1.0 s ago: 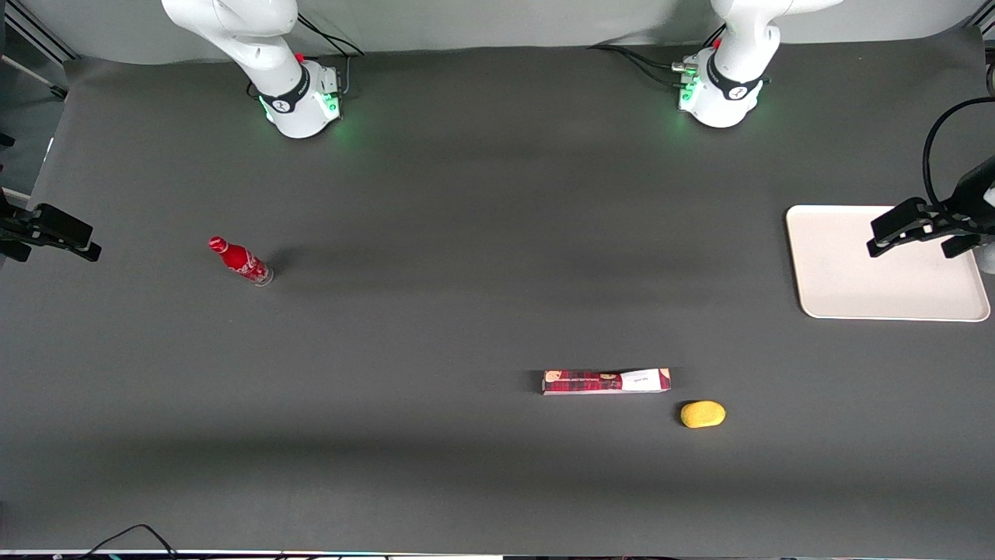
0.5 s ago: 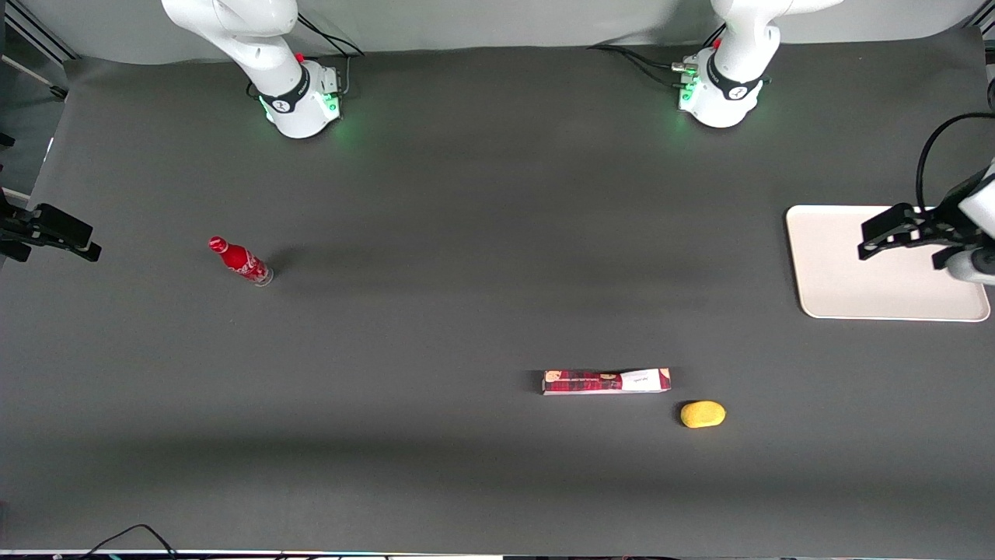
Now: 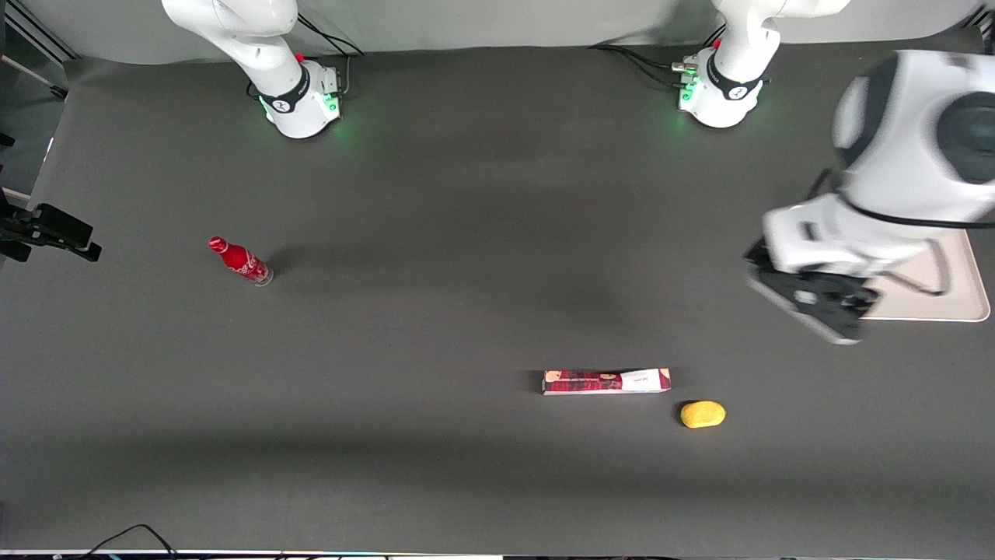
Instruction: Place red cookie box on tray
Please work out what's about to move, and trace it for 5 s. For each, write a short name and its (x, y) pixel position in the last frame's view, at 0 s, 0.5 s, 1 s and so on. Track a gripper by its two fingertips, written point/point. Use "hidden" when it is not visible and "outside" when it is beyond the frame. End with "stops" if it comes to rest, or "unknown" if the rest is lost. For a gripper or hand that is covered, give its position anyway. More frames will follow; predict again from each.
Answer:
red cookie box: (606, 381) (606, 381) (606, 381) (606, 381) (606, 381) (606, 381) (606, 385) (605, 389) (616, 387) (765, 324) (914, 260)
gripper: (758, 279)/(814, 316) (686, 288)/(712, 339) (643, 329)/(655, 378) (621, 343)/(632, 390) (596, 349)/(608, 395) (600, 360)/(612, 403) (600, 367)/(613, 408) (602, 380)/(607, 397) (609, 391)/(611, 395) (710, 364)/(715, 368) (932, 288)/(939, 290)

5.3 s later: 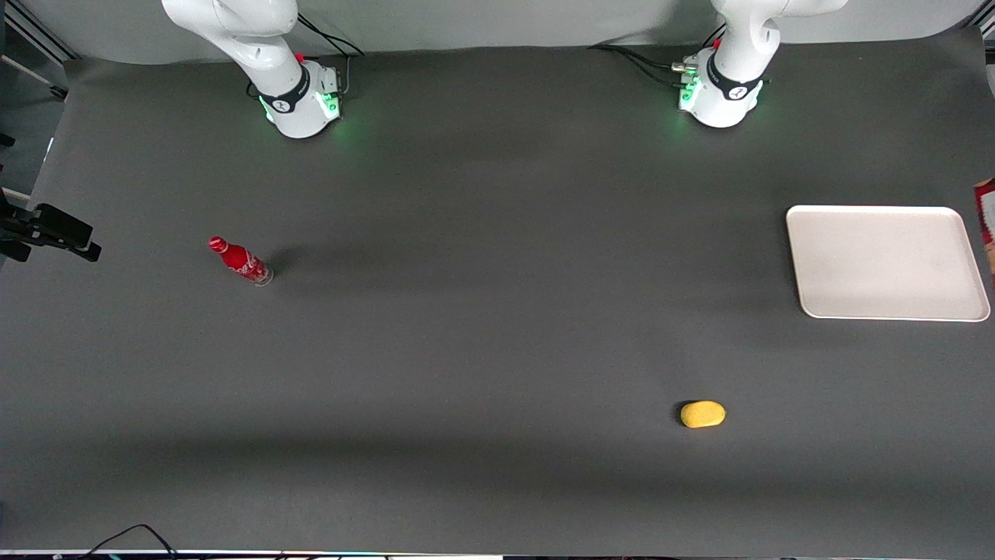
red cookie box: (992, 227) (993, 227) (993, 227) (989, 239) (980, 253) (975, 254) stops
gripper: outside outside outside outside (983, 252)/(988, 252) (976, 256)/(981, 256) (966, 258)/(992, 258) (974, 267)/outside (988, 268)/outside (937, 249)/(993, 244) (866, 220)/(931, 217)

